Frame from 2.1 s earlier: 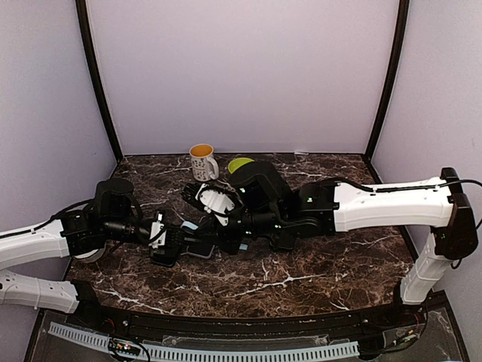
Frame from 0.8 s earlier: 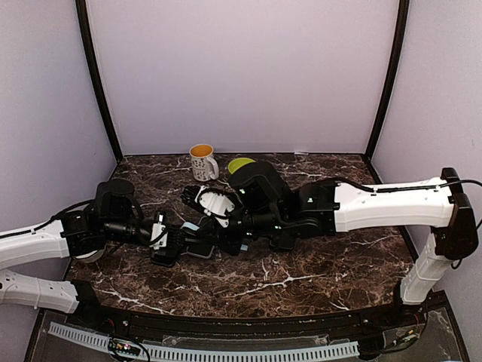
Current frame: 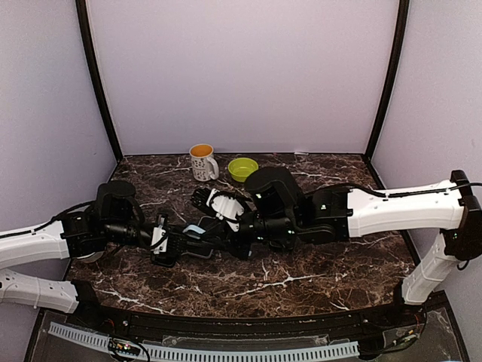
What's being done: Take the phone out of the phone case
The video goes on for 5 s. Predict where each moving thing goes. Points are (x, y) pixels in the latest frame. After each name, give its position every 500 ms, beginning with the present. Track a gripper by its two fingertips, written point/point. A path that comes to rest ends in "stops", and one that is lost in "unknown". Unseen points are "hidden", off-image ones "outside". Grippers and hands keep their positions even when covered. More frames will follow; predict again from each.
light blue phone case: (218, 241) (246, 230) (286, 213) (277, 205) (269, 197) stops
robot's left gripper: (199, 239)/(199, 242) (197, 239)/(197, 242) (195, 229)/(195, 232) stops
robot's right gripper: (206, 239)/(207, 235) (239, 246)/(241, 243) (285, 191)/(288, 189) (291, 169)/(294, 170) (275, 174)/(277, 176) (275, 169)/(289, 178) (268, 161)/(285, 151) (247, 242)/(250, 205) (232, 245)/(233, 219) (230, 241)/(231, 230) (230, 238)/(231, 235)

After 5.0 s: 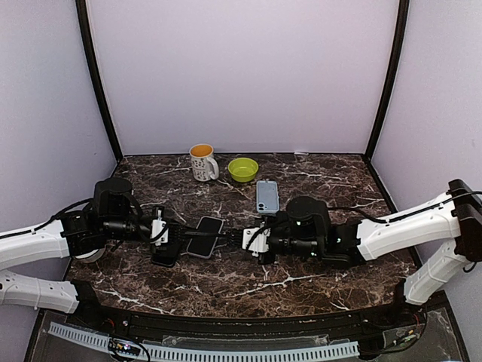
thin black phone: (215, 235) (224, 218) (279, 173) (304, 178) (297, 183) (290, 188) (286, 192) (285, 197) stops
robot's left gripper: (197, 231)/(197, 234) (197, 202)/(198, 244) stops
robot's right gripper: (230, 238)/(231, 235) (240, 226)/(241, 223) (291, 187)/(293, 186) (309, 186)/(311, 187) (294, 194)/(296, 195) (294, 193)/(295, 194) (290, 196)/(292, 197) (289, 198)/(302, 206) (281, 206)/(307, 211) (270, 224)/(299, 229) (270, 231)/(298, 233)

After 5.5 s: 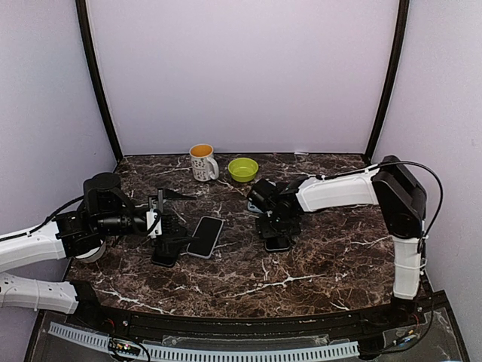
phone in black case: (276, 232) (270, 239) (264, 243) (264, 241) (261, 224) (255, 197) (243, 187) (235, 188) (229, 189) (220, 185) (219, 188)
robot's left gripper: (195, 199)/(198, 238) (197, 201)/(199, 239) (197, 201)/(199, 239) (198, 202)/(200, 240) (199, 198)/(202, 239) (197, 176)/(208, 212) (201, 166)/(208, 184) (209, 178)/(210, 182) (207, 178)/(207, 181) (194, 175)/(195, 179) (191, 179)/(191, 182)
robot's right gripper: (263, 236)/(287, 232) (254, 256)/(282, 244) (256, 256)/(283, 251) (256, 256)/(280, 249) (257, 242)/(280, 231) (258, 219)/(280, 203) (245, 212)/(265, 187) (236, 211)/(252, 184) (232, 210)/(256, 176) (249, 197)/(275, 163) (249, 222)/(261, 186)

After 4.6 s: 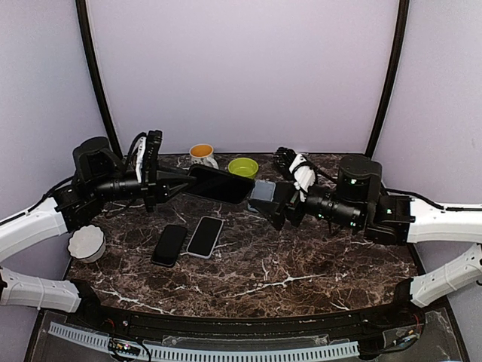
phone in black case: (218, 185) (219, 189) (215, 178) (211, 165) (207, 160) (216, 174) (230, 203) (242, 233) (239, 239) stops
robot's left gripper: (194, 176)/(195, 179) (190, 179)/(190, 182) (185, 168)/(184, 171) (177, 156)/(176, 159) (172, 151)/(172, 154) (181, 154)/(177, 181) (178, 179)/(173, 211) (193, 214)/(185, 239) (202, 234)/(196, 251) (204, 238)/(200, 250) (205, 240)/(201, 251)
robot's right gripper: (250, 202)/(272, 167) (248, 221)/(259, 188) (238, 214)/(241, 193) (232, 191)/(234, 177) (229, 174)/(229, 170) (233, 183)/(233, 180) (261, 223)/(261, 218) (262, 238)/(262, 233) (262, 243)/(261, 237) stops

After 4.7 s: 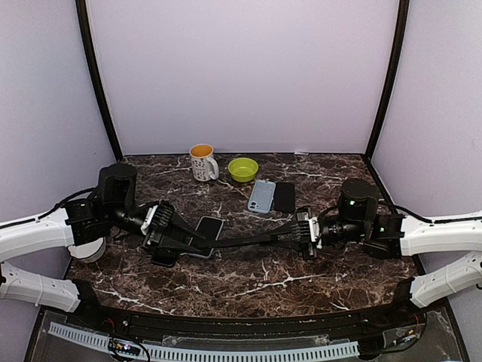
phone in black case: (238, 241) (238, 242) (238, 245) (236, 252) (235, 262) (234, 272) (233, 276) (240, 273) (247, 244) (244, 232) (231, 240)
robot's left gripper: (205, 239)/(200, 251) (205, 240)/(200, 253) (204, 245)/(200, 254) (202, 254)/(199, 261) (201, 264)/(197, 270) (200, 276)/(196, 282) (199, 285)/(194, 291) (202, 264)/(188, 288) (190, 225)/(185, 260) (182, 207)/(180, 242) (189, 230)/(180, 260)
robot's right gripper: (261, 244)/(260, 239) (261, 245)/(260, 240) (261, 246)/(260, 241) (259, 252)/(258, 247) (257, 260)/(256, 255) (255, 270)/(254, 265) (254, 279)/(252, 275) (261, 272)/(260, 268) (270, 250)/(271, 244) (269, 239)/(269, 234) (257, 244)/(256, 238)

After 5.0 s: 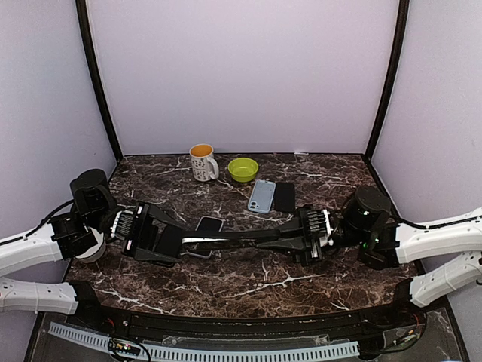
phone in black case: (230, 240) (221, 242) (216, 246) (215, 247) (213, 251) (211, 255) (212, 260) (220, 266) (228, 272) (250, 245) (251, 233)
robot's left gripper: (189, 230)/(180, 260) (186, 241)/(178, 261) (184, 247)/(178, 263) (185, 245)/(176, 264) (183, 253)/(176, 266) (183, 264)/(176, 274) (184, 272)/(178, 281) (187, 280)/(181, 287) (196, 265)/(182, 288) (199, 231)/(194, 256) (196, 212)/(196, 240)
robot's right gripper: (257, 244)/(256, 238) (246, 245)/(245, 239) (243, 247)/(242, 241) (241, 248)/(240, 242) (240, 250)/(238, 244) (239, 256)/(237, 250) (239, 261)/(236, 255) (243, 272)/(240, 267) (248, 271)/(245, 266) (277, 249)/(277, 244) (281, 225)/(283, 220)

